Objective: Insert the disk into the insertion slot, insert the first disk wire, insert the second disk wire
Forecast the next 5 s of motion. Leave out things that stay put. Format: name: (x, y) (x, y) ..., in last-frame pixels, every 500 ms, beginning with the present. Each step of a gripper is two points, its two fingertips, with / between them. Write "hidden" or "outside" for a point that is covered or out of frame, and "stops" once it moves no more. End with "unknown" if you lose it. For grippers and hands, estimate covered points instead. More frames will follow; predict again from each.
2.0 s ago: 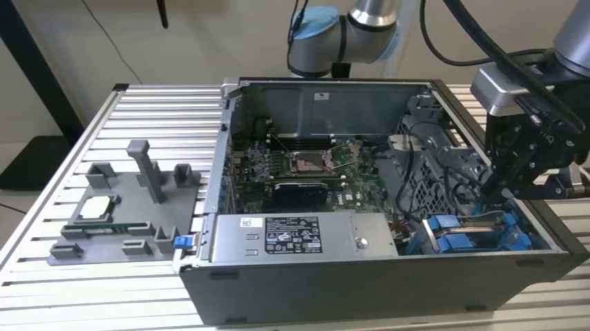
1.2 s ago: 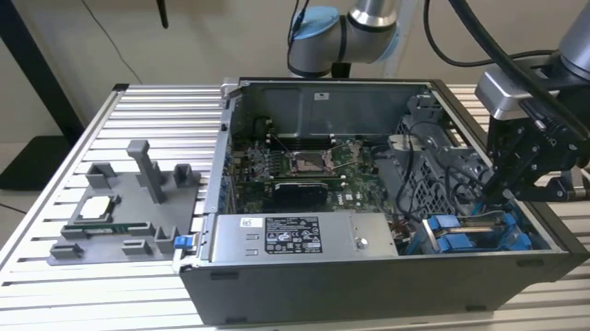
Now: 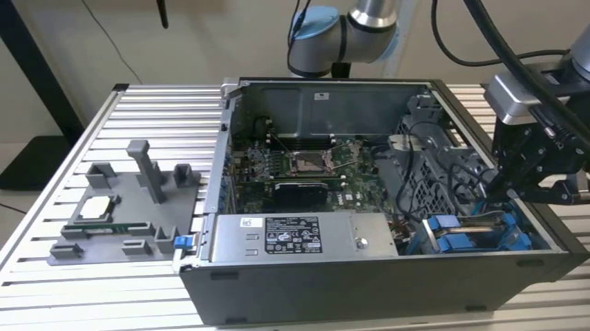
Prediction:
gripper: (497, 195)/(497, 195) (499, 196)/(499, 196) (496, 198)/(496, 198) (495, 201)/(495, 201) (497, 203)/(497, 203) (498, 203)/(498, 203) (497, 204)/(497, 204) (497, 205)/(497, 205) (495, 206)/(495, 206) stops

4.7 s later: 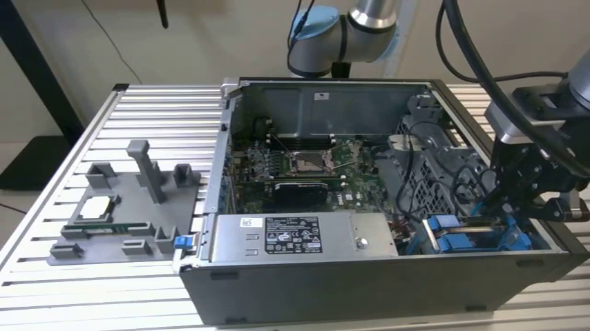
gripper: (494, 208)/(494, 208) (493, 209)/(493, 209) (493, 210)/(493, 210) (493, 210)/(493, 210) (492, 211)/(492, 211) (492, 212)/(492, 212) (491, 212)/(491, 212) (491, 214)/(491, 214) (489, 216)/(489, 216) (481, 184)/(510, 242) (484, 178)/(514, 237)

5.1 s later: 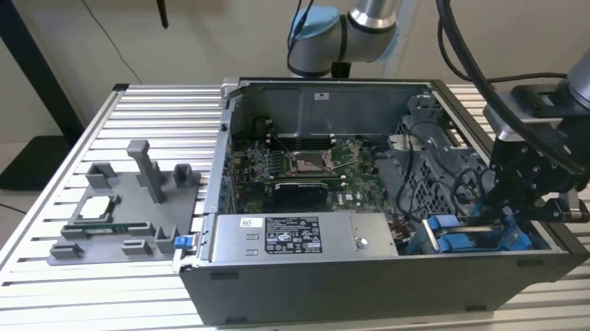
gripper: (485, 176)/(515, 235) (489, 171)/(521, 230) (494, 165)/(527, 225) (497, 161)/(531, 221) (497, 160)/(531, 220) (494, 155)/(527, 212) (495, 151)/(528, 207) (498, 147)/(530, 202) (502, 145)/(535, 198) (508, 146)/(542, 199) (507, 148)/(542, 200)

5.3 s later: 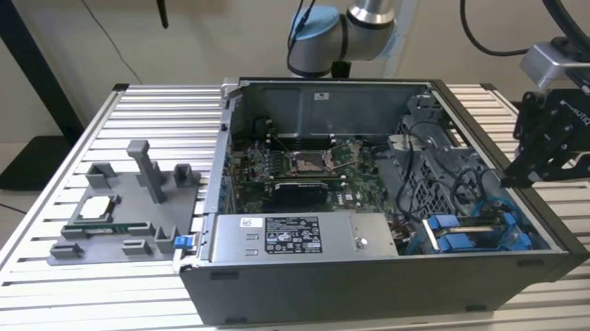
gripper: (506, 149)/(541, 201) (504, 150)/(539, 201) (503, 150)/(538, 201) (503, 150)/(537, 201) (503, 151)/(537, 202) (502, 151)/(536, 202) (502, 151)/(536, 202) (511, 181)/(511, 181) stops

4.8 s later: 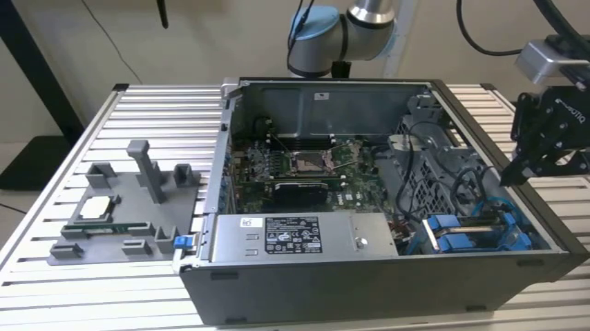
gripper: (512, 178)/(512, 178) (513, 175)/(513, 175) (511, 173)/(511, 173) (507, 172)/(507, 172) (504, 172)/(504, 172) (499, 173)/(499, 173) (494, 174)/(494, 174) (490, 177)/(490, 177) (486, 182)/(486, 182) (485, 186)/(485, 186) (478, 188)/(478, 188)

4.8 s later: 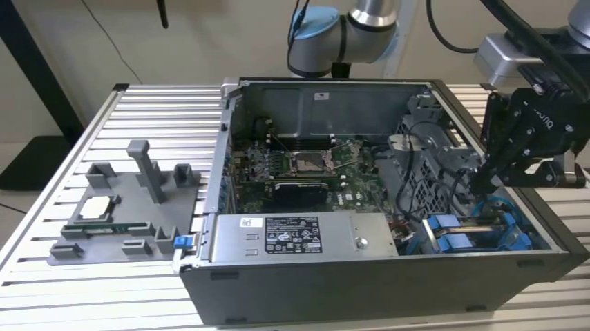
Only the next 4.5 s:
gripper: (481, 187)/(481, 187) (478, 190)/(478, 190) (482, 195)/(482, 195) (484, 197)/(484, 197) (482, 200)/(482, 200) (482, 203)/(482, 203) (482, 206)/(482, 206) (484, 208)/(484, 208) stops

